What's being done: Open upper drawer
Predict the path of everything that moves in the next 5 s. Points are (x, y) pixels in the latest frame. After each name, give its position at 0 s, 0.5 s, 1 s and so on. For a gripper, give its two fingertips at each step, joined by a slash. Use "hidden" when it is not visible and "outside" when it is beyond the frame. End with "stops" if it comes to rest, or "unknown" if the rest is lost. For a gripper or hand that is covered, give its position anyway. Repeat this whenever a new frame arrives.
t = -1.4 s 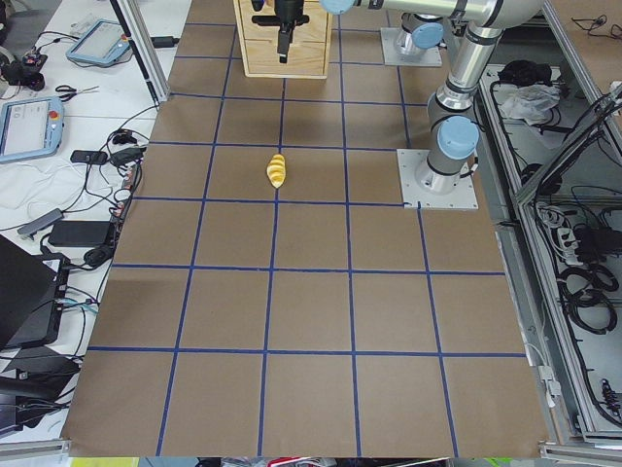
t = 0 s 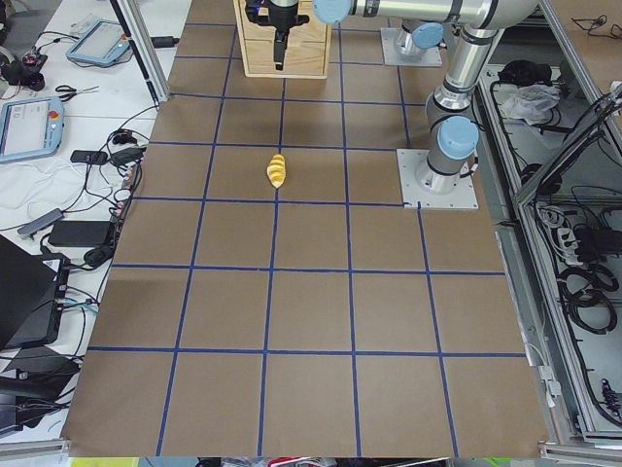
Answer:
robot gripper: (279, 69)/(279, 65) (268, 66)/(268, 63) (272, 53)/(272, 49) (275, 43)/(275, 39) (276, 44)/(276, 40) (277, 45)/(277, 41) (277, 46)/(277, 42) (278, 47)/(278, 43) (278, 49)/(278, 45) (278, 51)/(277, 47) (278, 55)/(277, 52)

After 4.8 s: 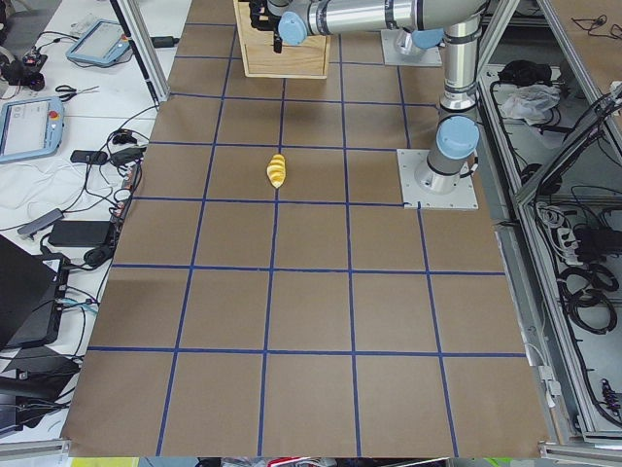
wooden drawer with black handle: (283, 21) (283, 26) (283, 31) (282, 35) (282, 39) (282, 42) stops
robot gripper: (278, 53)/(277, 49) (278, 60)/(276, 56) (277, 66)/(275, 62) (276, 71)/(273, 67) (275, 75)/(272, 71) (276, 78)/(272, 74) (277, 80)/(272, 76) (278, 80)/(274, 76) (282, 78)/(278, 73) (285, 75)/(281, 69) (287, 73)/(284, 67)

